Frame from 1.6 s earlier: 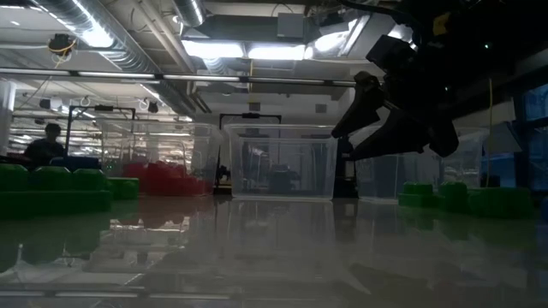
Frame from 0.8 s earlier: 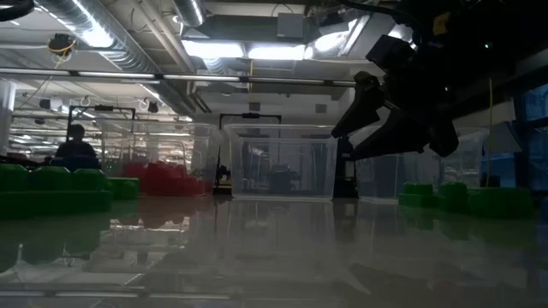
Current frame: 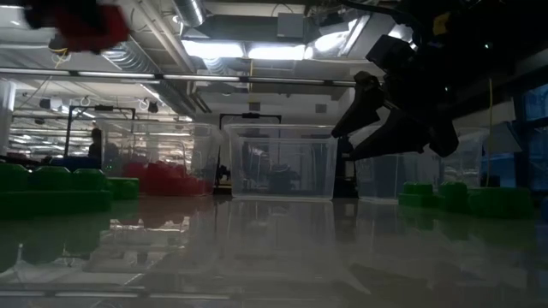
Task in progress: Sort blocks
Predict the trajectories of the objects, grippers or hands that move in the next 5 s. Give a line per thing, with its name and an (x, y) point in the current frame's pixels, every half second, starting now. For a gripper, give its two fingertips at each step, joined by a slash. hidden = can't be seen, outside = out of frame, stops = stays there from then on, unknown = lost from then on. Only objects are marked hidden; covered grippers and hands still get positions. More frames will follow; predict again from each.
red block: (91, 27) (128, 62) (165, 96) (182, 133) (194, 170) (196, 178) stops
robot's left gripper: (110, 49)/(114, 33) (159, 80)/(169, 80) (170, 86)/(181, 89) (177, 87)/(194, 88) (208, 67)/(215, 58) (199, 87)/(199, 68) (199, 82)/(198, 62) stops
robot's right gripper: (349, 148)/(332, 128) (346, 148)/(334, 127) (346, 148)/(334, 125) (347, 149)/(334, 125) (349, 148)/(334, 127) (430, 83)/(382, 87) outside outside outside outside outside

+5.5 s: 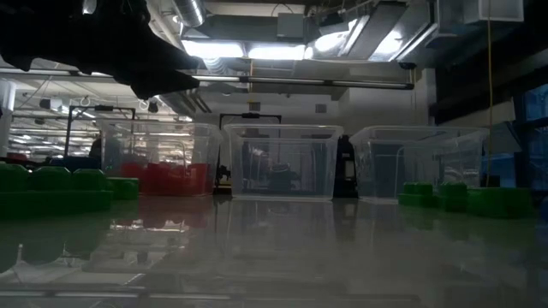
red block: hidden hidden hidden (352, 68) (255, 62) (226, 83) (201, 116) (197, 163) (197, 168) stops
robot's left gripper: (199, 82)/(198, 64) (199, 82)/(198, 64) (199, 82)/(198, 64) (197, 90)/(196, 72) (182, 97)/(178, 83) (177, 86)/(173, 75) (176, 87)/(169, 86) (175, 92)/(167, 91) (175, 91)/(168, 89) (180, 76)/(173, 74) (181, 73)/(175, 70)
robot's right gripper: outside outside outside (341, 64)/(325, 63) (242, 56)/(244, 53) (206, 76)/(212, 72) (191, 90)/(201, 85) (211, 76)/(216, 69) (312, 15)/(293, 29) outside outside

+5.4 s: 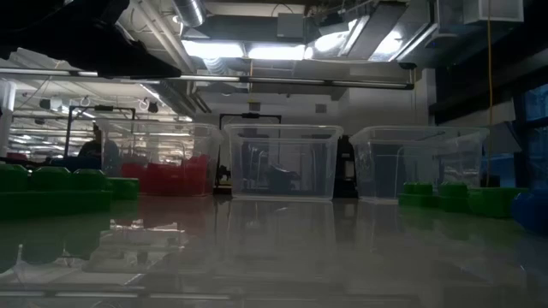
red block: hidden hidden hidden hidden hidden (368, 74) (233, 75) (211, 78) (199, 96) (189, 150) (179, 175)
robot's left gripper: (181, 72)/(175, 70) (181, 72)/(175, 69) (181, 73)/(175, 69) (181, 72)/(175, 69) (181, 72)/(175, 69) (178, 81)/(171, 78) (168, 75)/(154, 65) (165, 68)/(149, 64) stops
robot's right gripper: outside outside outside outside outside (314, 77)/(305, 82) (225, 68)/(228, 66) (210, 74)/(217, 72) (194, 80)/(201, 78) (191, 93)/(204, 89) (265, 13)/(264, 22)

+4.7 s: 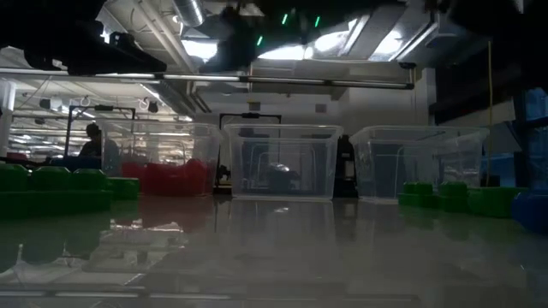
red block: hidden hidden hidden hidden hidden hidden hidden hidden (400, 109) (268, 96) (237, 81)
robot's left gripper: (166, 67)/(148, 67) (166, 66)/(148, 67) (169, 53)/(153, 53) (170, 50)/(154, 48) (170, 50)/(154, 48) (170, 50)/(154, 48) (170, 50)/(154, 47) (170, 46)/(155, 43) (170, 48)/(155, 44) (166, 65)/(150, 63) (156, 69)/(142, 68)
robot's right gripper: (200, 64)/(209, 62) outside/(309, 3) outside outside outside outside outside outside (364, 107)/(363, 108) (247, 88)/(247, 88) (233, 60)/(234, 60)

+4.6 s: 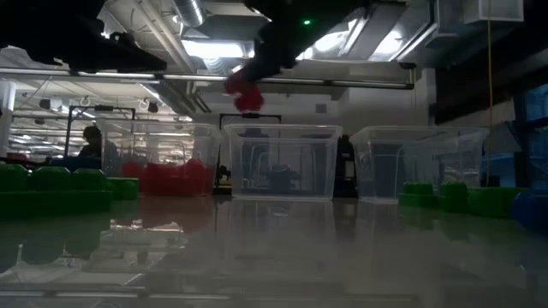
red block: (244, 91) (235, 79) (216, 87) (206, 109) (200, 119) (185, 151) (180, 154) (176, 158) stops
robot's left gripper: (166, 65)/(150, 62) (156, 65)/(141, 65) (159, 56)/(150, 62) (159, 59)/(151, 64) (160, 58)/(151, 62) (160, 57)/(152, 60) (160, 58)/(152, 61) (160, 54)/(153, 56) stops
robot's right gripper: (235, 77)/(235, 77) (232, 59)/(233, 59) (214, 78)/(215, 77) (199, 102)/(207, 101) (198, 98)/(207, 96) (206, 118)/(213, 115) (259, 62)/(258, 65) (373, 59)/(357, 61) (525, 116)/(503, 108) (528, 179)/(496, 158) (509, 196)/(484, 174)

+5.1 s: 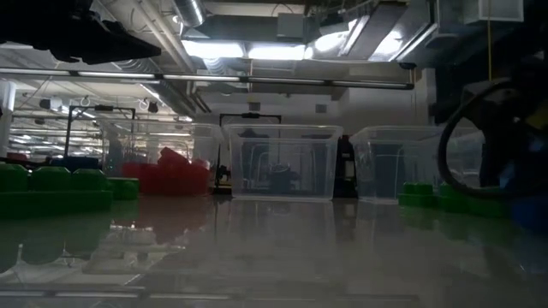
green block: (500, 202) (442, 145) (384, 89) (294, 82) (296, 108) (313, 182) stops
robot's right gripper: (506, 194)/(488, 177) (496, 164)/(495, 163) (378, 72)/(378, 72) (294, 71)/(294, 71) (294, 98)/(295, 96) (314, 82)/(313, 79) (405, 95)/(402, 94) (422, 168)/(428, 160) (406, 175)/(416, 168) (411, 202)/(422, 194) (406, 199)/(410, 194)

